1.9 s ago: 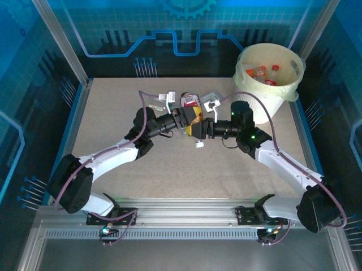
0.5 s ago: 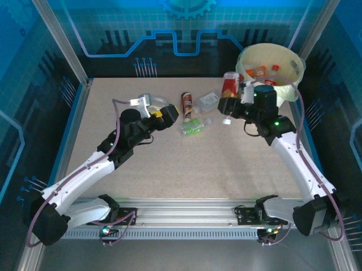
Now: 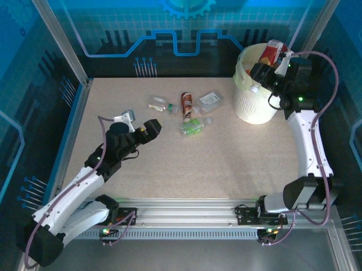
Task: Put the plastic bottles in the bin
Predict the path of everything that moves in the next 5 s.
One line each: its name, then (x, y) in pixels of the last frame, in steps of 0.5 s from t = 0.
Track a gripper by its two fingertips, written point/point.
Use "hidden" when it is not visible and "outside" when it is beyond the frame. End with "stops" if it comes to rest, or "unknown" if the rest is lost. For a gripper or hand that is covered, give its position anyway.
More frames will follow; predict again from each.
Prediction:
red-labelled tea bottle: (268, 64) (279, 55) (278, 58) (273, 64) (269, 69) stops
clear bottle with green neck band: (162, 104) (162, 104) (162, 104) (162, 104) (162, 104) (162, 104) (162, 104) (160, 107) (159, 110) stops
robot's left gripper: (140, 126)/(156, 119) (135, 131)/(151, 124) (135, 133)/(150, 126) (135, 136)/(151, 127) (141, 141)/(156, 130) (148, 126)/(162, 114) (147, 101)/(160, 88) (147, 106)/(159, 94) (150, 106)/(156, 100) (149, 108)/(155, 102) (145, 102)/(152, 95)
robot's right gripper: (256, 65)/(265, 71) (273, 52)/(279, 62) (267, 43)/(273, 62) (273, 44)/(280, 65) (264, 61)/(277, 75) (242, 107)/(254, 112) (241, 112)/(255, 112) (241, 111)/(255, 112) (242, 110)/(256, 112) (242, 110)/(255, 111) (228, 112)/(241, 110)

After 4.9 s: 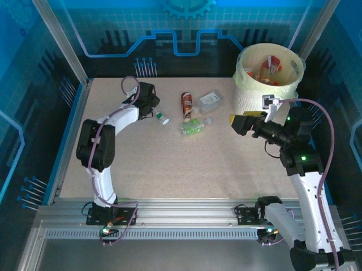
clear bottle with green neck band: (156, 110) (162, 105) (178, 99) (186, 101) (192, 102) (198, 104) (221, 96) (256, 74) (275, 61) (281, 63) (281, 71)
robot's left gripper: (146, 104)/(152, 98) (153, 95)/(160, 89) (176, 87)/(182, 84) (186, 83)/(190, 82) (186, 82)/(188, 80) (185, 87)/(190, 86) (158, 93)/(173, 91) (121, 107)/(143, 101) (113, 114)/(136, 107) (111, 116)/(134, 110) (111, 117)/(134, 111)
robot's right gripper: (232, 113)/(245, 111) (214, 110)/(226, 108) (202, 108)/(212, 106) (186, 103)/(193, 104) (182, 100)/(184, 101) (187, 102)/(191, 103) (213, 96)/(221, 98) (253, 70)/(264, 73) (275, 58)/(287, 62) (282, 58)/(295, 62) (285, 58)/(303, 65)

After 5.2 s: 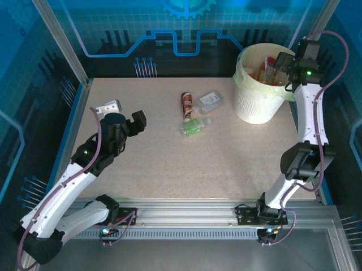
bottle with lime green label: (195, 126) (195, 126) (195, 126) (198, 129) (201, 131) (204, 131) (208, 128) (212, 114) (232, 83) (260, 59) (260, 60)
robot's left gripper: (112, 117)/(135, 111) (116, 118)/(139, 111) (130, 119)/(151, 113) (132, 119)/(153, 114) (130, 120)/(152, 114) (132, 120)/(153, 115) (139, 121)/(159, 115) (161, 121)/(180, 116) (165, 118)/(184, 114) (159, 119)/(179, 116) (156, 120)/(176, 117)
robot's right gripper: (286, 56)/(307, 66) (266, 61)/(289, 69) (216, 100)/(234, 109) (191, 113)/(207, 123) (191, 125)/(207, 133) (199, 132)/(212, 134) (201, 128)/(211, 128) (205, 115)/(215, 115) (226, 82)/(236, 85) (258, 53)/(267, 58) (261, 49)/(270, 56)

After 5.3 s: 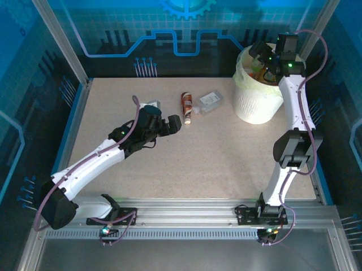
wide clear bottle with white label: (208, 102) (208, 102) (208, 102) (208, 102) (208, 103) (209, 104) (211, 112) (214, 130) stops
robot's left gripper: (155, 121)/(175, 118) (155, 122)/(175, 118) (156, 123)/(176, 120) (154, 124)/(173, 119) (153, 131)/(171, 124) (157, 133)/(175, 127) (158, 134)/(175, 128) (159, 136)/(177, 130) (160, 137)/(177, 131) (160, 137)/(177, 131) (157, 138)/(174, 132)
robot's right gripper: (257, 46)/(271, 60) (259, 43)/(276, 55) (239, 49)/(255, 57) (203, 63)/(222, 65) (194, 87)/(212, 90) (192, 97)/(209, 100) (196, 107)/(213, 109) (197, 124)/(214, 127) (193, 121)/(211, 121) (206, 125)/(220, 112) (214, 129)/(215, 111)

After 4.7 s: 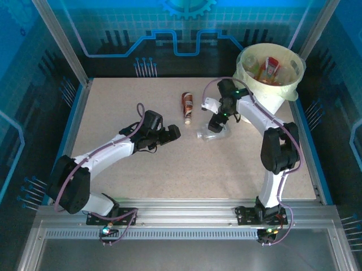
wide clear bottle with white label: (214, 132) (214, 131) (212, 129) (210, 126) (239, 91) (266, 59) (265, 72) (268, 72) stops
robot's left gripper: (159, 137)/(176, 131) (155, 138)/(173, 132) (155, 139)/(172, 133) (155, 139)/(173, 133) (162, 132)/(179, 126) (164, 132)/(181, 126) (165, 134)/(181, 127) (170, 130)/(187, 124) (179, 115)/(195, 114) (178, 113)/(192, 113) (179, 114)/(190, 114)
robot's right gripper: (211, 125)/(220, 109) (215, 133)/(213, 116) (213, 137)/(211, 120) (208, 130)/(209, 118) (222, 82)/(233, 72) (263, 50)/(279, 53) (259, 54)/(280, 58) (255, 57)/(275, 61) (254, 65)/(272, 72) (254, 85)/(272, 91) (253, 101)/(270, 106)

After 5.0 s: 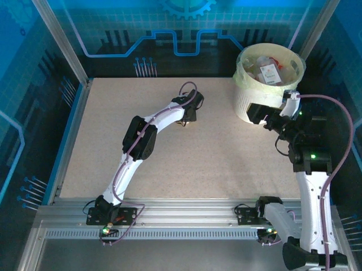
brown coffee bottle: (187, 109) (186, 110) (183, 121) (191, 114) (200, 107) (208, 109) (210, 109) (212, 108) hidden hidden hidden
robot's left gripper: (179, 114)/(190, 114) (181, 116)/(187, 116) (180, 127)/(186, 127) (186, 124)/(192, 125) (198, 118)/(202, 121) (205, 119)/(208, 122) (206, 120)/(209, 123) (195, 114)/(207, 120) (175, 109)/(193, 113) (158, 113)/(175, 111) (155, 115)/(172, 113)
robot's right gripper: (253, 101)/(270, 106) (250, 105)/(267, 110) (245, 110)/(260, 115) (228, 113)/(241, 116) (206, 109)/(216, 108) (198, 98)/(208, 97) (201, 97)/(208, 97) (208, 95)/(217, 96) (234, 84)/(246, 84) (268, 54)/(282, 55) (285, 43)/(299, 45)

